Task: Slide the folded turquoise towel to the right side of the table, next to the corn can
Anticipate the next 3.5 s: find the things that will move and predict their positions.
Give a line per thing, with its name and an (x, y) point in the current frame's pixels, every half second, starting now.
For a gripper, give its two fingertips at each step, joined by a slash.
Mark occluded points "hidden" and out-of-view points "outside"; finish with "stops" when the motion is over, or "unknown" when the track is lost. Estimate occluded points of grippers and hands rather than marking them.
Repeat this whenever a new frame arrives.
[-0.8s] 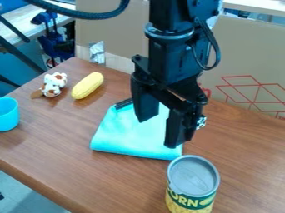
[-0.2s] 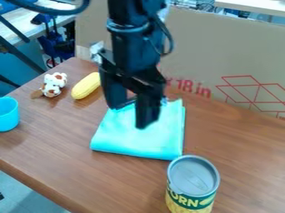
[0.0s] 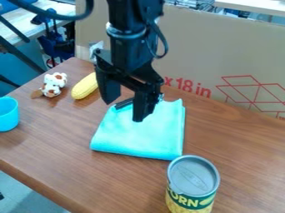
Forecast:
folded turquoise towel: (142, 129) (142, 129) (143, 129) (144, 128) (171, 130) (201, 136) (215, 149) (229, 162)
corn can: (192, 188) (192, 188) (192, 188) (192, 188) (192, 188) (191, 189) (187, 194) (183, 199)
black robot gripper: (112, 102)/(139, 121) (118, 108)/(146, 120) (121, 118)/(150, 125) (119, 133)/(148, 137) (148, 142)/(177, 142) (177, 146)/(206, 145) (180, 144)/(212, 148) (183, 142)/(218, 150)

